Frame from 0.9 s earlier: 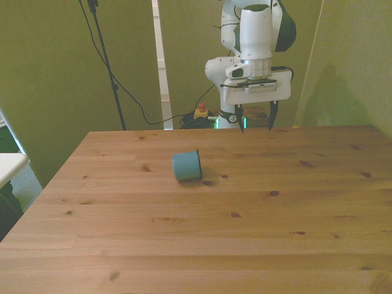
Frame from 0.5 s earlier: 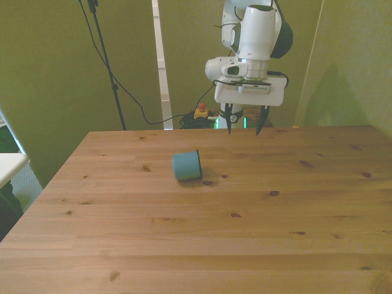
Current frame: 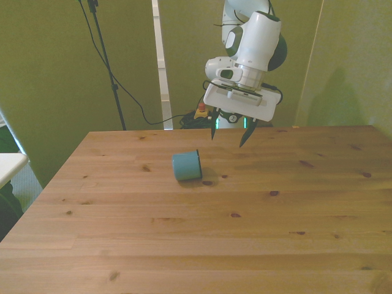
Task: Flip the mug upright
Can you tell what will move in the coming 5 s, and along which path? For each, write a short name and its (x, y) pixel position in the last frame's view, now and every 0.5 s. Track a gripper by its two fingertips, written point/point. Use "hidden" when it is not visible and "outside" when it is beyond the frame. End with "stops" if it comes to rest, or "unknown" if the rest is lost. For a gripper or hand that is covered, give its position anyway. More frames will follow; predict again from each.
blue enamel mug: (187, 166) (187, 166) (187, 166) (187, 166) (187, 166) (187, 166) (185, 166) (184, 166) (188, 166) (199, 167) (218, 179)
gripper: (213, 138)/(238, 145) (199, 143)/(222, 155) (192, 143)/(212, 159) (182, 138)/(199, 157) (176, 137)/(190, 159) (174, 137)/(187, 160) (175, 142)/(185, 159) (176, 148)/(181, 158) (179, 153)/(180, 153) (190, 156)/(190, 156) (204, 173)/(204, 173)

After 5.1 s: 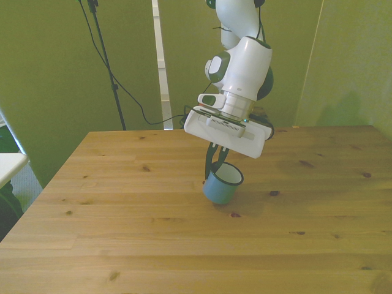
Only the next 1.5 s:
blue enamel mug: (223, 183) (235, 193) (247, 208) (249, 208)
gripper: (208, 178)/(208, 178) (218, 190)/(218, 190) (229, 205)/(229, 205) (230, 207)/(230, 207)

